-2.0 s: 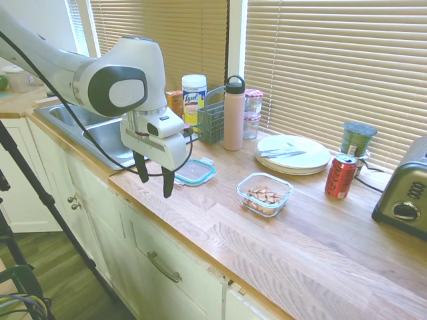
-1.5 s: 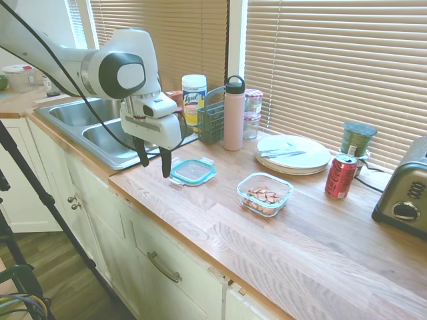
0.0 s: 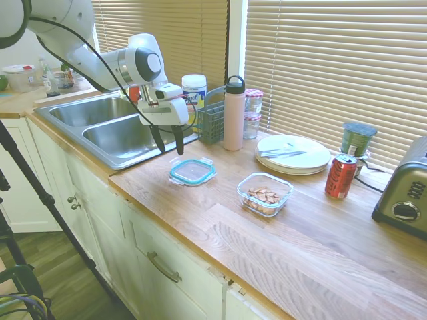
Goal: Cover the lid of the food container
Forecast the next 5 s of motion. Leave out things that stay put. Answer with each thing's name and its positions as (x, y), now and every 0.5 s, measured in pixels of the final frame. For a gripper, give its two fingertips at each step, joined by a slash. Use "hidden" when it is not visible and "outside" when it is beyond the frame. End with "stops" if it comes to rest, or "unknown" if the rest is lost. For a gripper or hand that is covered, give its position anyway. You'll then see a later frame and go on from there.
clear plastic lid with teal rim: (193, 171) (193, 171) (193, 171) (193, 171) (193, 171) (195, 173) (198, 175) (198, 175) (197, 174) (194, 170) (190, 162)
gripper: (180, 151)/(164, 149) (183, 156)/(167, 155) (186, 161)/(171, 159) (190, 162)/(175, 161) (193, 163)/(178, 161) (193, 164)/(180, 162) (190, 165)/(182, 164) (186, 165)/(185, 165) (185, 165)/(185, 165) (185, 153)/(185, 153) (183, 138)/(183, 138)

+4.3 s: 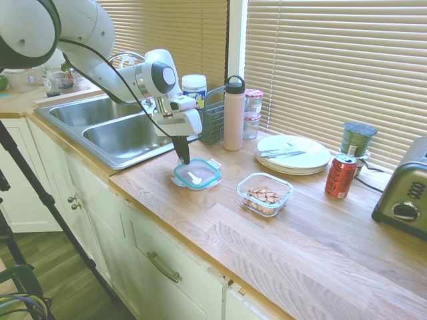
clear plastic lid with teal rim: (197, 173) (192, 165) (189, 157) (195, 153) (203, 149) (215, 153) (221, 155) (221, 151) (220, 150) (225, 155) (228, 156)
gripper: (186, 159)/(186, 159) (182, 144)/(182, 144) (183, 135)/(183, 135) (187, 128)/(187, 128) (202, 126)/(202, 126) (216, 130)/(216, 130) (221, 132)/(221, 132) (220, 128)/(220, 128) (220, 124)/(220, 124) (226, 128)/(226, 128) (228, 132)/(228, 132)

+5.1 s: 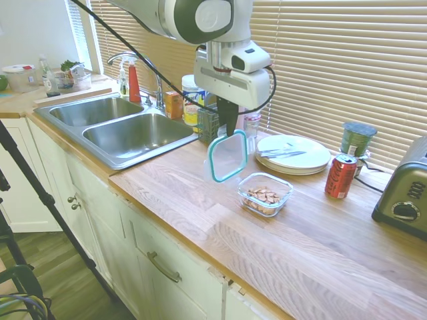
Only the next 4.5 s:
clear plastic lid with teal rim: (228, 156) (234, 152) (238, 153) (245, 157) (251, 168) (256, 177) (260, 183) (261, 187) (264, 188) (266, 189)
gripper: (229, 131)/(229, 131) (235, 127)/(235, 127) (239, 130)/(239, 130) (252, 136)/(252, 136) (266, 152)/(266, 152) (281, 171)/(281, 171) (286, 184)/(286, 184) (286, 191)/(286, 191) (291, 195)/(291, 195) (297, 199)/(293, 195)

